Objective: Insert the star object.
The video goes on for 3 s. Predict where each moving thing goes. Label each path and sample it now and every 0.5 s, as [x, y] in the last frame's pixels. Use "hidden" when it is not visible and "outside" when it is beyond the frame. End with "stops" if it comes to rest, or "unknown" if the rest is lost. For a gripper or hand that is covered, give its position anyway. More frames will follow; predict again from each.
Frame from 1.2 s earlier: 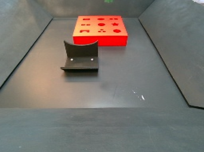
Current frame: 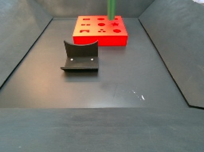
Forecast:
green star peg: [111, 6] [115, 9] [115, 10] [115, 11] [116, 12] [116, 14] [117, 15]

